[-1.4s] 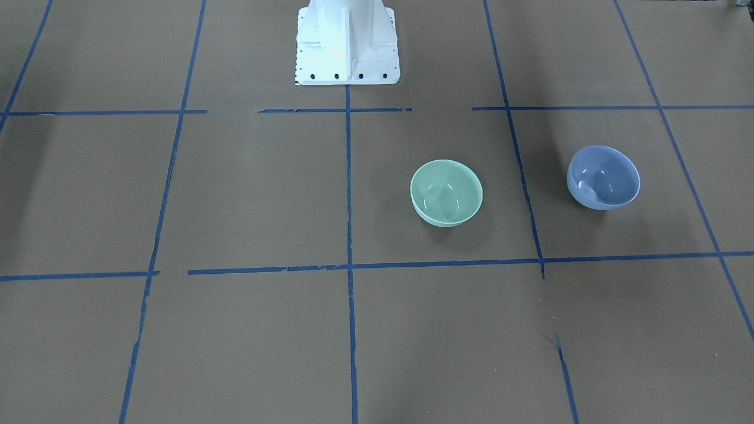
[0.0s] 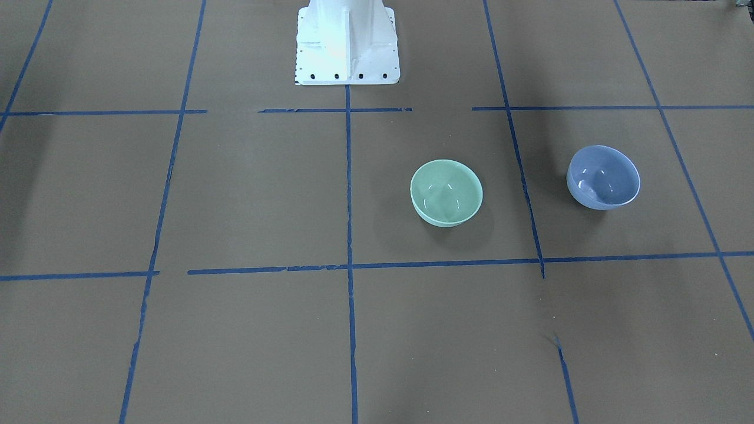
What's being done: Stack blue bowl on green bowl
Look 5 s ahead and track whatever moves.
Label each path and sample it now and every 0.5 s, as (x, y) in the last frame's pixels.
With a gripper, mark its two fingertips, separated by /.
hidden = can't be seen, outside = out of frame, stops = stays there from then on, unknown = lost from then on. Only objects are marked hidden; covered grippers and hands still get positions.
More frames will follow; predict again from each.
blue bowl: (603, 178) (603, 178) (603, 178) (603, 178) (588, 174) (562, 168) (536, 162) (500, 166) (459, 174) (448, 182) (448, 185)
robot's left gripper: outside (726, 160)/(687, 159) (662, 169)/(627, 173) (643, 171)/(617, 175) (624, 171)/(623, 171) (620, 160)/(618, 160) (584, 149)/(583, 149) (501, 152)/(500, 152) (477, 158)/(475, 159) (476, 171)/(474, 172) (475, 173)/(473, 174)

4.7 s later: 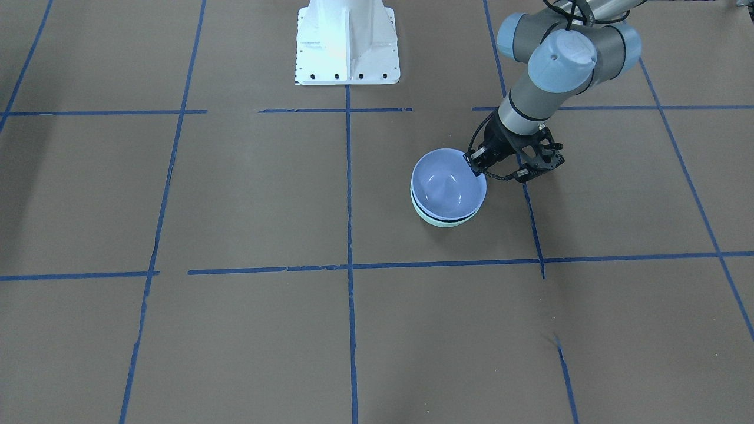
robot's left gripper: (476, 172)/(475, 173) (474, 174)/(473, 175) (483, 169)/(466, 176) (536, 163)/(500, 173) (663, 165)/(620, 164) outside/(729, 138) outside outside stops

